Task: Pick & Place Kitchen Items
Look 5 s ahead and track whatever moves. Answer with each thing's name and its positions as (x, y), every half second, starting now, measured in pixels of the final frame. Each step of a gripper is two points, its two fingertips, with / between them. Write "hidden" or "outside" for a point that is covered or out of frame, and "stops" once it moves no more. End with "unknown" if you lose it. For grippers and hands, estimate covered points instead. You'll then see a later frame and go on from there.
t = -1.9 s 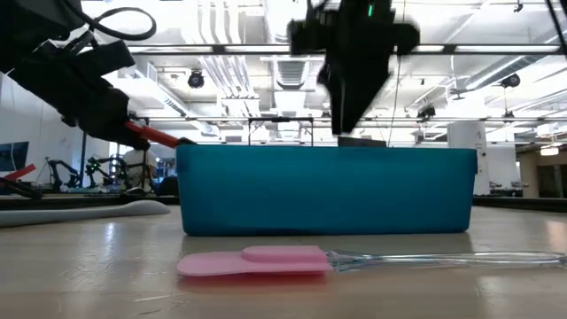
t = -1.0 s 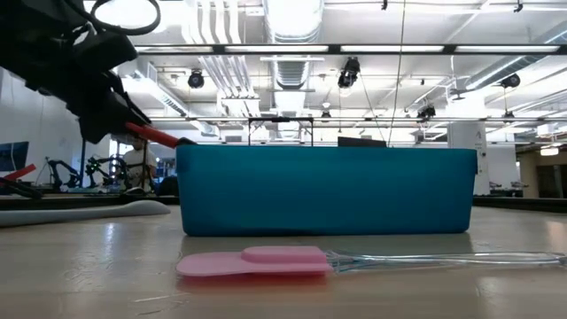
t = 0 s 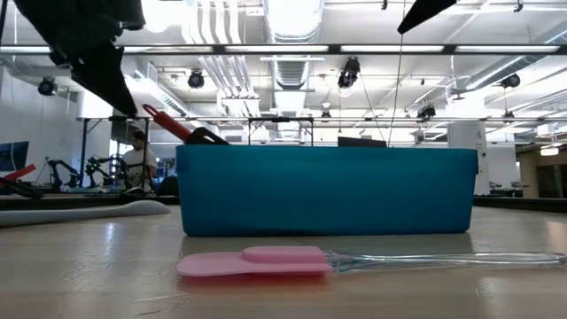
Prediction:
grey spoon: (80, 214) (80, 214) (80, 214) (80, 213) (80, 212) (80, 214) (80, 214) (80, 214) (95, 212) (117, 187) (151, 153)
robot's left gripper: (133, 111)/(137, 110) (62, 133)/(71, 131) (38, 160)/(48, 159) outside/(12, 200) outside/(2, 226) (14, 186)/(24, 179) outside outside (4, 245)/(10, 246) (74, 198)/(81, 198) (90, 156)/(95, 154)

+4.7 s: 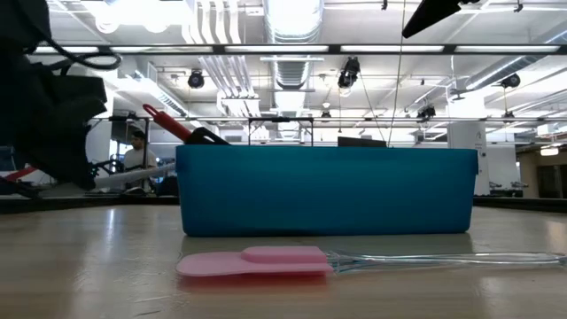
red-handled black utensil: (202, 146) (202, 146) (202, 146) (202, 146) (218, 146) (231, 147) stops
grey spoon: (126, 177) (168, 137) (210, 96) (236, 113) (255, 138) hidden hidden hidden hidden hidden hidden
robot's left gripper: (84, 188)/(90, 187) (92, 117)/(97, 115) (161, 71)/(164, 67) (204, 98)/(207, 93) (224, 123)/(227, 119) (218, 143)/(224, 136) (196, 124)/(203, 113) (186, 40)/(192, 27) outside (180, 5)/outside outside
robot's right gripper: (404, 36)/(403, 35) (404, 36)/(403, 35) (403, 35)/(403, 34) (403, 35)/(403, 34) (403, 36)/(403, 34) (404, 37)/(403, 37) (404, 39)/(404, 39) (404, 40)/(404, 39) (401, 37)/(401, 37) (386, 10)/(381, 14) (361, 69)/(340, 76)

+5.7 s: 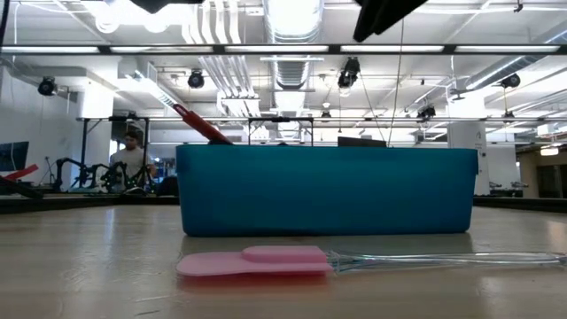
teal plastic bin: (326, 191) (326, 191) (326, 191) (337, 191) (348, 191) (357, 191) stops
pink spatula with clear handle: (369, 261) (369, 261) (369, 261) (369, 261) (369, 261) (369, 261) (369, 261) (369, 261) (361, 258) (325, 246) (311, 217)
robot's left gripper: outside (254, 58)/(257, 15) (251, 173)/(272, 147) (240, 216)/(259, 200) (261, 197)/(277, 173) (266, 33)/outside (272, 204)/(279, 203) (247, 184)/(255, 164) (297, 208)/(326, 191) (266, 257)/(283, 271) (269, 253)/(278, 263)
robot's right gripper: (374, 33)/(358, 40) outside outside outside outside outside outside (399, 2)/(399, 6) (400, 3)/(399, 7) stops

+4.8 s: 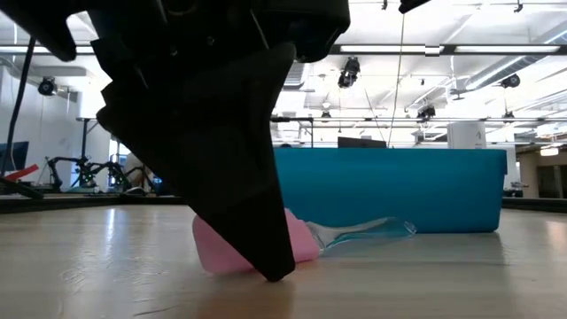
pink spatula with clear handle: (303, 238) (334, 154) (372, 50) (297, 3) (278, 46) hidden hidden hidden hidden hidden hidden
robot's left gripper: (267, 245)/(281, 259) (277, 258)/(277, 259) (274, 85)/(274, 84) outside (254, 52)/(254, 52) (244, 98)/(244, 98) (262, 141)/(262, 141) (254, 178)/(254, 178) (253, 177)/(253, 178) (269, 85)/(266, 78) (182, 23)/(175, 13)
robot's right gripper: (402, 3)/(400, 11) (402, 3)/(400, 11) (402, 4)/(401, 11) (402, 6)/(400, 9) outside outside outside outside outside outside outside

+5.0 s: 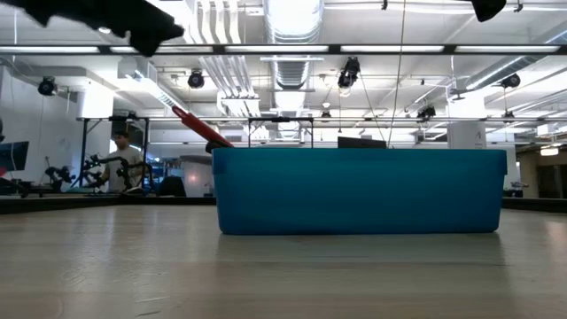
robot's left gripper: (182, 23)/(175, 13) (159, 78)/(154, 73) (149, 104)/(144, 101) (140, 99)/(133, 95) stops
robot's right gripper: outside outside (448, 1)/(448, 1) (440, 0)/(440, 1) (426, 48)/(426, 48) (435, 74)/(435, 74) (439, 97)/(438, 97) (423, 105)/(423, 105) (436, 96)/(436, 96) stops

